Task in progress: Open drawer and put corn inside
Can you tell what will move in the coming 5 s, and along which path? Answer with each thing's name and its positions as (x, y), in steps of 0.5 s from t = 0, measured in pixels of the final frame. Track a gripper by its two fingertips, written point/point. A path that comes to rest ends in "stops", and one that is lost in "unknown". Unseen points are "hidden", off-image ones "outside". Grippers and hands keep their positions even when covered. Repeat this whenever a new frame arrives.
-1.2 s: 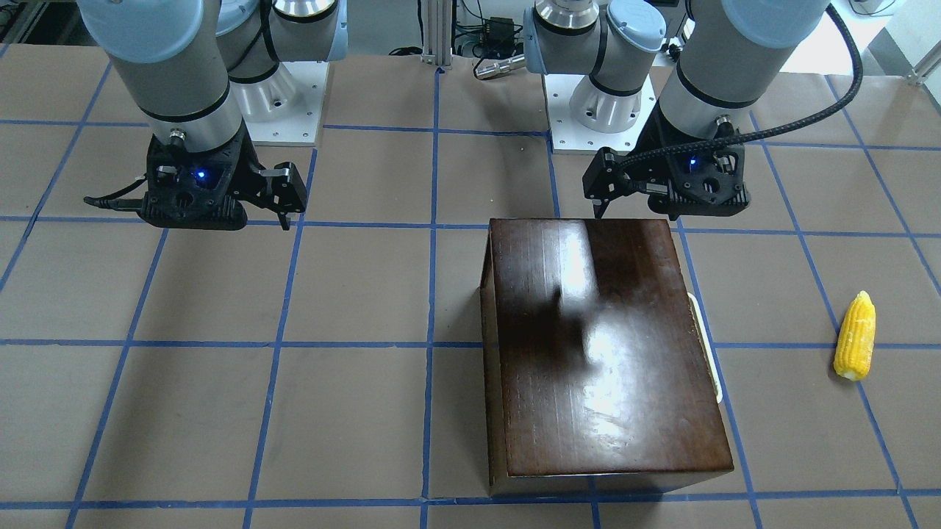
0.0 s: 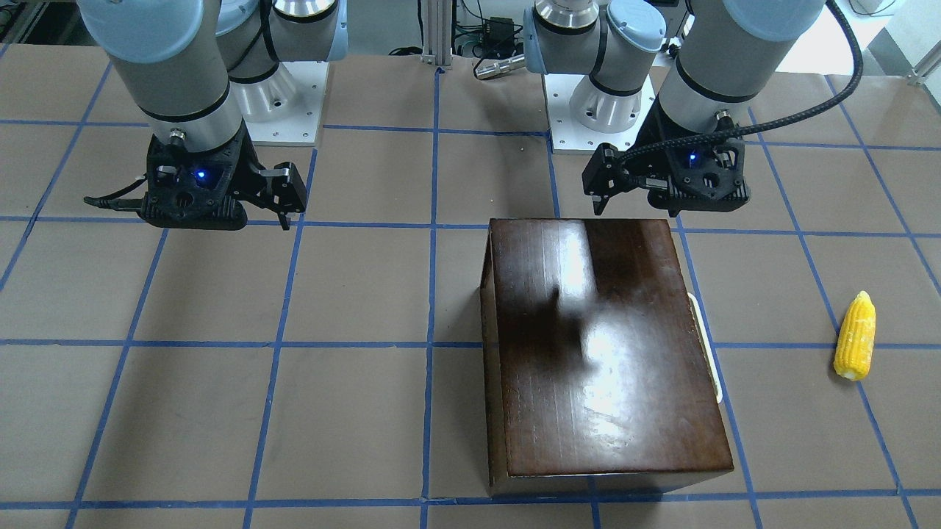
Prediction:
robot's left gripper: (666, 208)/(598, 205) (666, 199)/(599, 197) (668, 200)/(601, 198) (668, 201)/(601, 199) (667, 203)/(600, 202) (673, 208)/(606, 207) (710, 216)/(644, 219) (766, 236)/(702, 240) (822, 266)/(762, 266) (831, 303)/(772, 295) (797, 341)/(746, 330)

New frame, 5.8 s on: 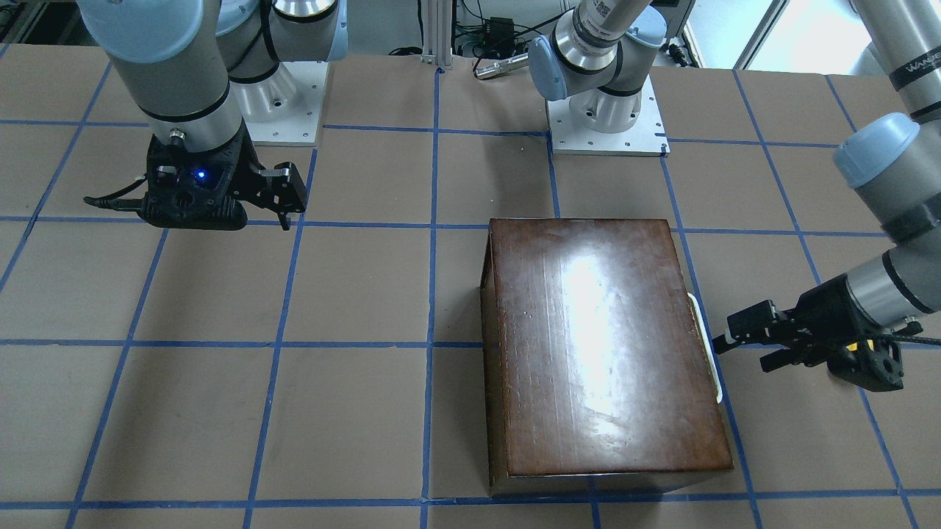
wooden drawer with white handle: (700, 350) (700, 350) (700, 350) (700, 350) (701, 350) (705, 350) (712, 351) (719, 351) (728, 352) (736, 353) (743, 353)
robot's left gripper: (757, 365)/(713, 348) (740, 365)/(699, 348) (734, 367)/(694, 350) (729, 367)/(690, 350) (728, 368)/(689, 350) (739, 369)/(699, 350) (757, 368)/(718, 349) (768, 369)/(728, 350) (779, 369)/(738, 350) (799, 371)/(757, 351) (813, 374)/(771, 353)

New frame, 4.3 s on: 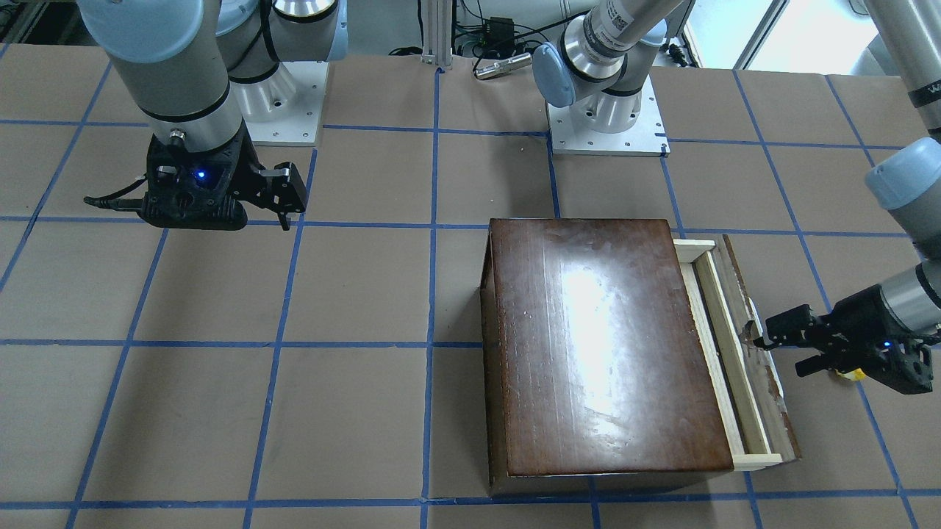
wooden drawer with white handle: (734, 353) (741, 353) (748, 354) stops
robot's left gripper: (792, 370)/(750, 350) (807, 373)/(765, 353) (823, 373)/(780, 353) (834, 373)/(790, 353) (845, 370)/(799, 351) (881, 360)/(831, 343) (928, 333)/(873, 317) (940, 328)/(884, 304) (918, 335)/(865, 308) (887, 344)/(839, 316) (875, 352)/(830, 326)

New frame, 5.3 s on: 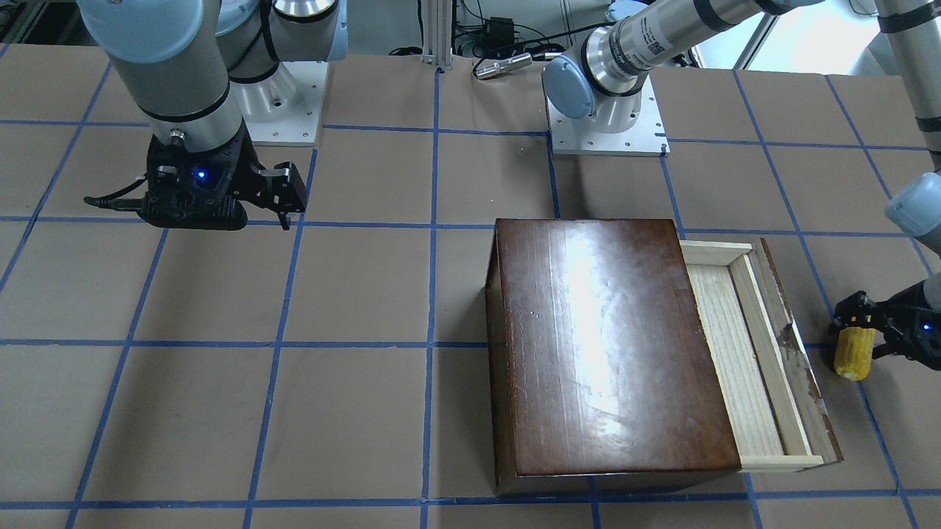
yellow corn cob: (854, 336) (876, 338) (898, 339) (911, 331) (917, 314) (922, 297) (873, 307) (803, 328) (761, 341) (749, 346) (743, 349)
robot's left gripper: (872, 354)/(829, 330) (865, 350)/(847, 340) (899, 356)/(882, 347) (926, 339)/(909, 332) (934, 313)/(916, 308) (880, 309)/(861, 305) (806, 321)/(789, 319) (774, 335)/(759, 333) (760, 356)/(746, 355) (743, 360)/(729, 359) (751, 362)/(724, 361)

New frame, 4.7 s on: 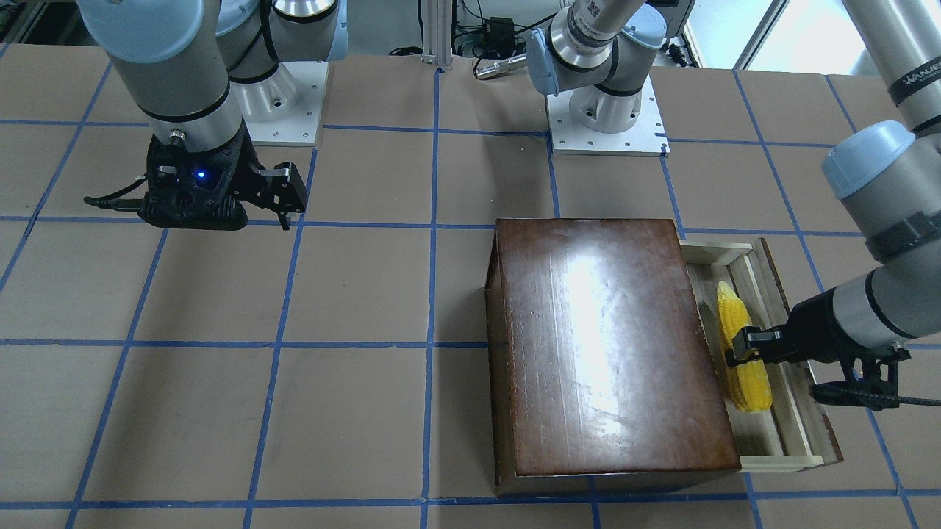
robot's left gripper: (743, 361)/(728, 360) (764, 362)/(721, 360) (794, 348)/(734, 349) (801, 307)/(731, 307) (736, 247)/(661, 246) (676, 229)/(603, 229) (671, 217)/(602, 220) (672, 217)/(603, 221) (672, 221)/(603, 225) (663, 233)/(593, 234) (658, 233)/(587, 231)

